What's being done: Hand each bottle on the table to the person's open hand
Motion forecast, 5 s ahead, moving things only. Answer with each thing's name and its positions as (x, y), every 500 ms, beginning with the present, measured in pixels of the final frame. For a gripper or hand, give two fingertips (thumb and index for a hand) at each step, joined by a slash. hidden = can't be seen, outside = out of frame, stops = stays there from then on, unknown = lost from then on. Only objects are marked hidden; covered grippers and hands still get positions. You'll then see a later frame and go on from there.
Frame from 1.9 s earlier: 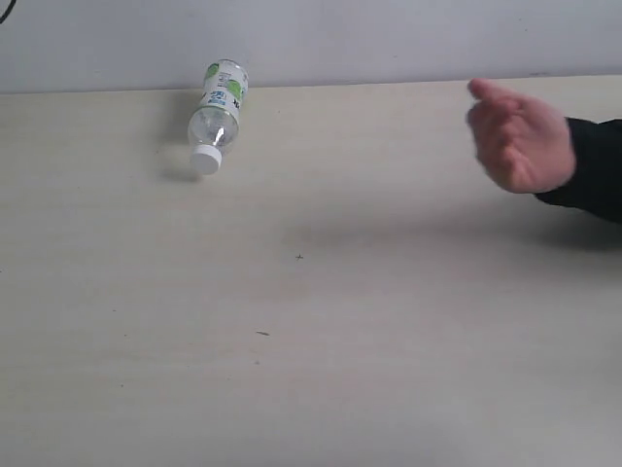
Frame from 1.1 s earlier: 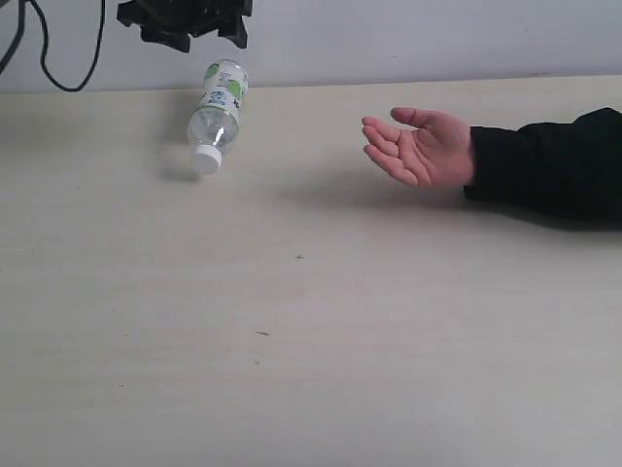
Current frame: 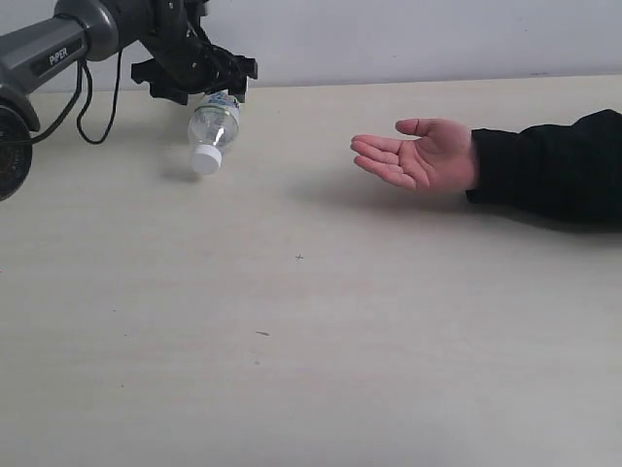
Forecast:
clear plastic bottle with white cap: (218, 113) (213, 111) (196, 79) (235, 77) (208, 100) (407, 96) (467, 99) (461, 122) (435, 139) (421, 149) (417, 153)
person's hand in black sleeve: (398, 125)/(354, 139) (400, 128)/(356, 142) (399, 128)/(356, 143) (399, 127)/(355, 142) (399, 127)/(356, 143) (399, 128)/(356, 143) (401, 128)/(357, 143) (403, 128)/(360, 144) (403, 128)/(363, 145) (405, 128)/(364, 148) (405, 128)/(365, 150)
robot's left gripper: (202, 97)/(256, 99) (210, 116)/(251, 118) (188, 80)/(236, 84) (223, 68)/(281, 80) (193, 88)/(263, 88) (384, 75)/(470, 41) (506, 83)/(588, 38) (461, 160)/(517, 126) (441, 152)/(494, 120) (423, 173)/(473, 147) (423, 176)/(473, 151)

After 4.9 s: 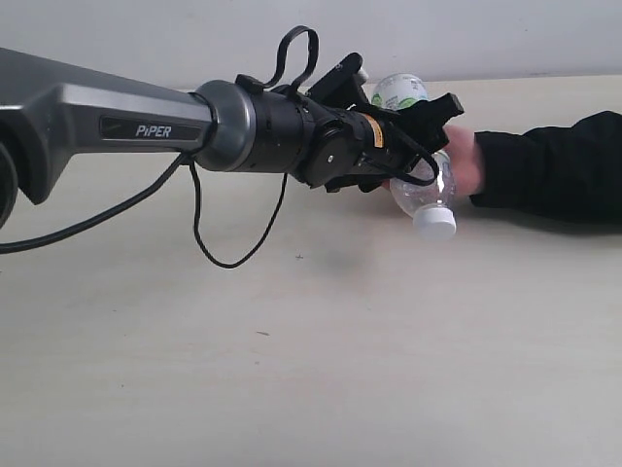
clear plastic bottle with white cap: (416, 153) (419, 155) (447, 155) (475, 156) hidden hidden hidden hidden hidden hidden hidden
person's hand in black sleeve: (405, 128)/(364, 149) (406, 128)/(365, 156) (409, 127)/(363, 169) (412, 126)/(360, 183) outside outside outside outside outside outside outside
robot's left gripper: (423, 175)/(474, 151) (419, 179)/(478, 146) (422, 176)/(483, 138) (408, 153)/(486, 105) (361, 64)/(428, 41) (144, 23)/(145, 23) outside outside outside outside outside

